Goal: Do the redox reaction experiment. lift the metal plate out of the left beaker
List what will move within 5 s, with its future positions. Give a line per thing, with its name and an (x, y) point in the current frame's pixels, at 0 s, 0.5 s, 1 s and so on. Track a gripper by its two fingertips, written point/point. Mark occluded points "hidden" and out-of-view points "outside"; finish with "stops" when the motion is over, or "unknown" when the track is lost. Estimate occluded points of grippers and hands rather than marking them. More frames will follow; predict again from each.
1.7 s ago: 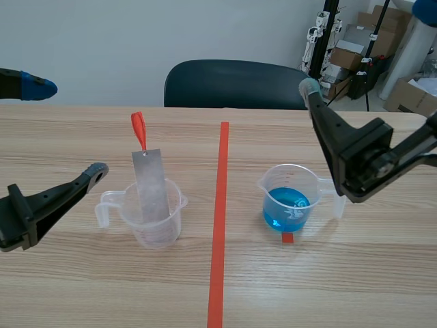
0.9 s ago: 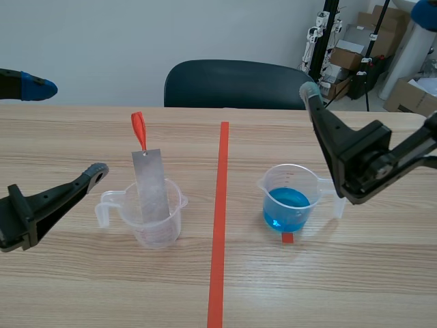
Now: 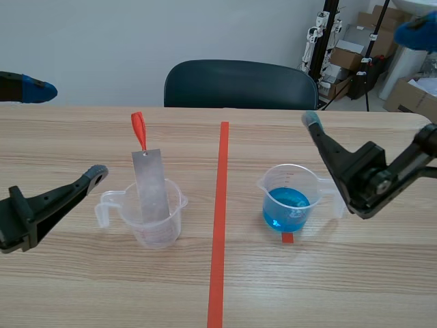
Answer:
left gripper: (55, 92)/(104, 169) (25, 171)/(82, 234) (7, 218)/(68, 273) outside (0, 284)/(57, 313) (3, 266)/(81, 296) (11, 270)/(87, 300) (19, 275)/(94, 304) (24, 277)/(97, 306) (23, 276)/(96, 306) (18, 275)/(93, 304)
right gripper: (396, 35)/(307, 115) (386, 58)/(323, 121) (381, 70)/(338, 122) (385, 62)/(349, 116) (390, 42)/(355, 103) (394, 65)/(355, 125) (367, 73)/(327, 126) (339, 82)/(299, 128) (294, 102)/(257, 142) (253, 114)/(218, 149) (226, 118)/(190, 151)

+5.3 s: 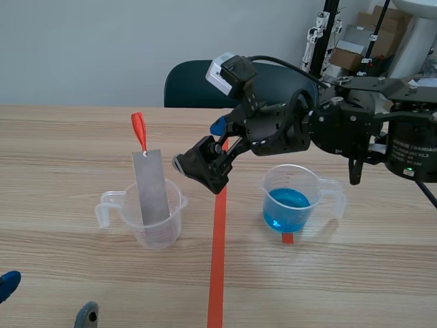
right gripper: (211, 129)/(175, 161) (200, 130)/(163, 160) (189, 131)/(150, 159) (177, 132)/(138, 158) (166, 131)/(125, 156) (157, 134)/(115, 160) (161, 144)/(121, 169) (161, 150)/(128, 170) (155, 153)/(133, 167) (150, 157)/(137, 164) (143, 160)/(139, 163)

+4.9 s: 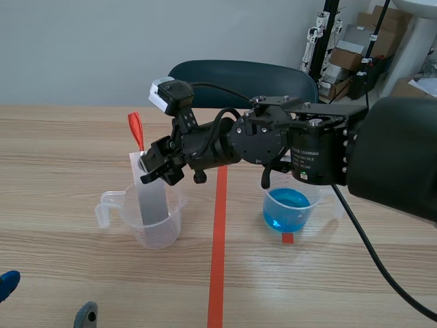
metal plate with red ribbon: (151, 194) (143, 198) (145, 198) (154, 195) (157, 193) (153, 193) (150, 189) (146, 178) (142, 165) (138, 152) (134, 138)
empty clear plastic beaker: (151, 213) (141, 216) (141, 216) (151, 211) (157, 209) stops
right gripper: (145, 159)/(141, 163) (135, 163)/(130, 166) (137, 162)/(133, 165) (148, 160)/(143, 163) (152, 159)/(148, 162) (147, 160)/(143, 163) (144, 156)/(140, 160) (139, 143)/(135, 148) (134, 127)/(128, 134) (128, 112)/(122, 120) (124, 97)/(117, 105)

